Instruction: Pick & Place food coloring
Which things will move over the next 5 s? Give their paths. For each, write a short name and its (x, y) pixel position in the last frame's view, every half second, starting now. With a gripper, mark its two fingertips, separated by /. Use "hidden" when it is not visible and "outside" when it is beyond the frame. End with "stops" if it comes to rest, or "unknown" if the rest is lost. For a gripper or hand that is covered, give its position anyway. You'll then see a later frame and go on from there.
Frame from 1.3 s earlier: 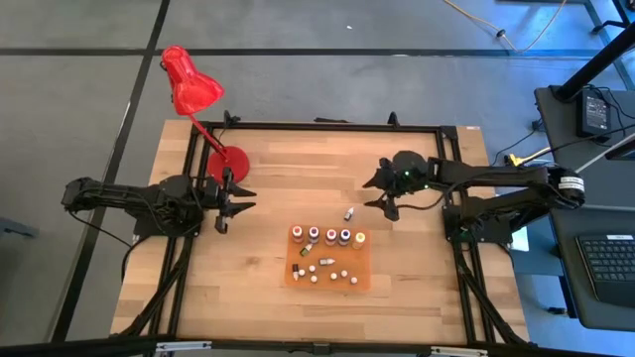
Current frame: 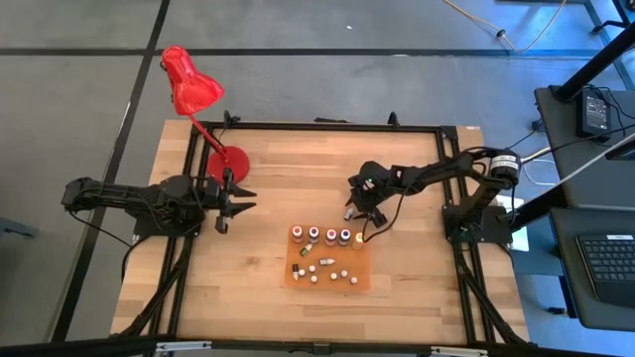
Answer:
small food coloring bottle: (349, 214) (349, 214) (349, 214) (355, 188) (359, 178) (357, 235) (353, 273) (352, 274) (352, 273) (352, 271) (357, 269)
robot's right gripper: (354, 219)/(346, 207) (353, 220)/(347, 211) (352, 216)/(350, 212) (350, 191)/(350, 186) (361, 176)/(363, 171) (358, 240)/(358, 235) (361, 271)/(362, 266) (361, 268)/(363, 262) (362, 265)/(365, 260) (362, 267)/(366, 259) (354, 274)/(358, 266)

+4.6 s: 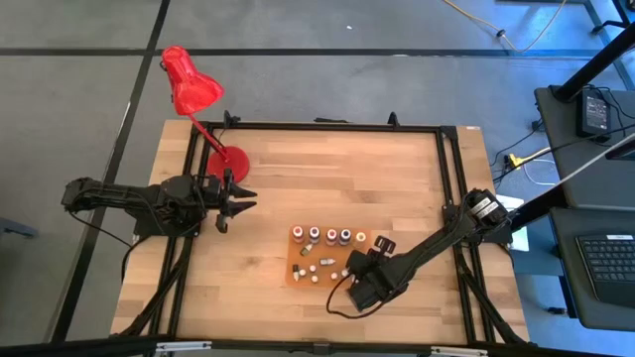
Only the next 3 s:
robot's left gripper: (257, 196)/(257, 203) (254, 202)/(252, 210) (251, 204)/(247, 212) (247, 199)/(244, 207) (245, 196)/(243, 204) stops
robot's right gripper: (363, 267)/(367, 259) (355, 274)/(359, 265) (362, 269)/(362, 259) (383, 239)/(381, 230) (394, 228)/(392, 219) (400, 214)/(398, 205) (399, 207)/(398, 199)

